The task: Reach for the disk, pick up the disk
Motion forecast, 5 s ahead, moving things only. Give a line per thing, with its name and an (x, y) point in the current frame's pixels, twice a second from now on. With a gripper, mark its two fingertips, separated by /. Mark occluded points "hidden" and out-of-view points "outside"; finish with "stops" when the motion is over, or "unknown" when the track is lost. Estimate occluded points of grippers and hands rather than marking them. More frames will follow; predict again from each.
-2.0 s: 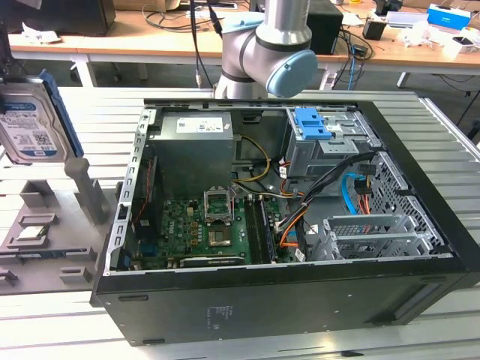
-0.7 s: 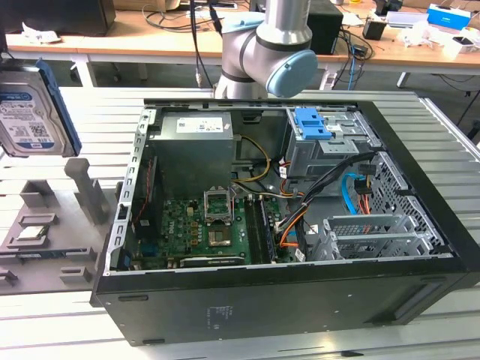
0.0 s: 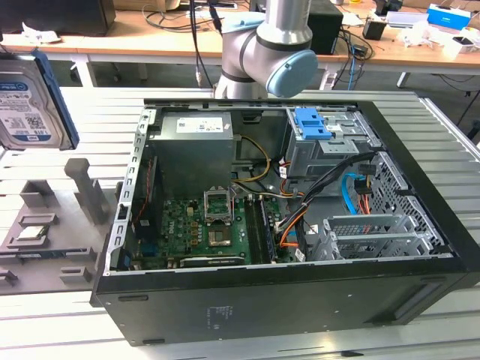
hard disk in blue caddy: (24, 103) (21, 97) (18, 91) (15, 85) (12, 79) (8, 69) (4, 56) (2, 47) (3, 47) (13, 47) (24, 47)

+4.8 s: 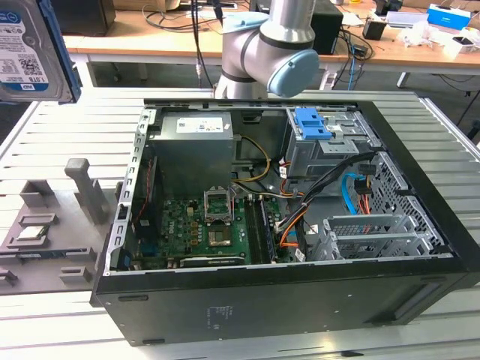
hard disk in blue caddy: (19, 47) (31, 47) (41, 47) (51, 47) (61, 47) (74, 47) (86, 47) (97, 47) (107, 47) (115, 47) (126, 47)
black robot gripper: outside outside (3, 27)/(9, 20) (12, 27)/(19, 20) (21, 27)/(29, 20) (36, 27)/(43, 21) (50, 28)/(57, 21) (62, 28)/(68, 22) (73, 29)/(79, 22) (83, 29)/(89, 22) (96, 29)/(101, 22)

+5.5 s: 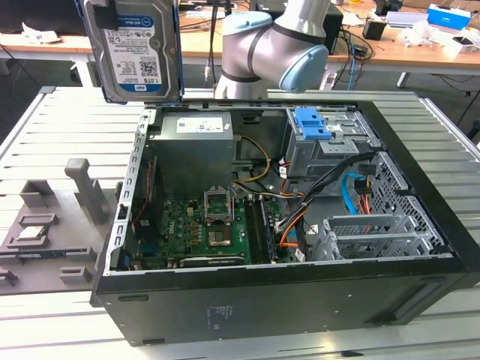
hard disk in blue caddy: (137, 47) (149, 47) (162, 47) (173, 47) (181, 47) (199, 47) (208, 47) (219, 47) (230, 47) (240, 48) (243, 48)
black robot gripper: (108, 29)/(113, 22) (122, 30)/(126, 23) (136, 30)/(140, 23) (149, 30)/(152, 23) (157, 31)/(161, 24) (177, 31)/(178, 24) (187, 31)/(189, 25) (199, 31)/(200, 25) (211, 32)/(211, 25) (221, 32)/(221, 25) (225, 33)/(225, 26)

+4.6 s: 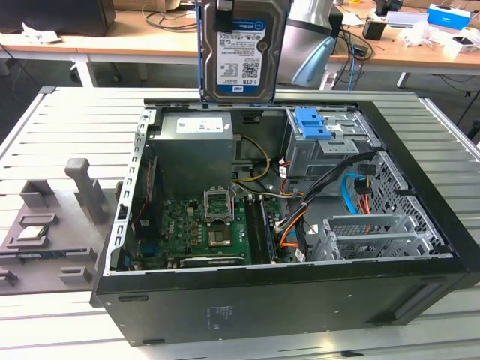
hard disk in blue caddy: (241, 48) (244, 48) (245, 49) (245, 52) (246, 55) (247, 58) (247, 60) (248, 63) (249, 65) (250, 68) (251, 70)
black robot gripper: (223, 32)/(223, 25) (225, 33)/(225, 26) (227, 34)/(227, 28) (227, 37)/(227, 30) (228, 40)/(228, 33) (229, 43)/(229, 35) (229, 45)/(229, 38) (229, 48)/(229, 40) (230, 50)/(230, 42) (230, 53)/(230, 45) (231, 55)/(231, 47)

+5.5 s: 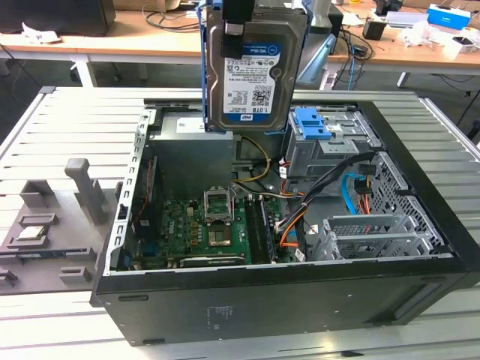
hard disk in blue caddy: (251, 73) (252, 76) (253, 80) (254, 83) (255, 86) (256, 91) (258, 96) (259, 100) (260, 105) (262, 109) (263, 113)
black robot gripper: (232, 58)/(232, 49) (232, 62)/(232, 53) (233, 66)/(233, 57) (233, 70)/(233, 61) (234, 73)/(234, 64) (235, 78)/(235, 68) (236, 83)/(236, 73) (237, 87)/(237, 77) (238, 92)/(238, 82) (239, 97)/(239, 86) (240, 101)/(240, 90)

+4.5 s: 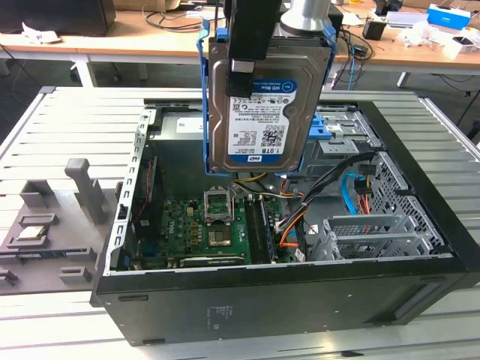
hard disk in blue caddy: (262, 109) (263, 113) (264, 117) (265, 121) (267, 127) (269, 132) (271, 138) (274, 149) (276, 154) (277, 157) (292, 157)
black robot gripper: (239, 97)/(239, 86) (240, 101)/(240, 90) (240, 105)/(240, 94) (241, 110)/(241, 98) (242, 115)/(242, 104) (243, 122)/(243, 110) (245, 129)/(244, 116) (246, 141)/(246, 127) (248, 147)/(248, 133) (250, 150)/(249, 136) (265, 150)/(263, 136)

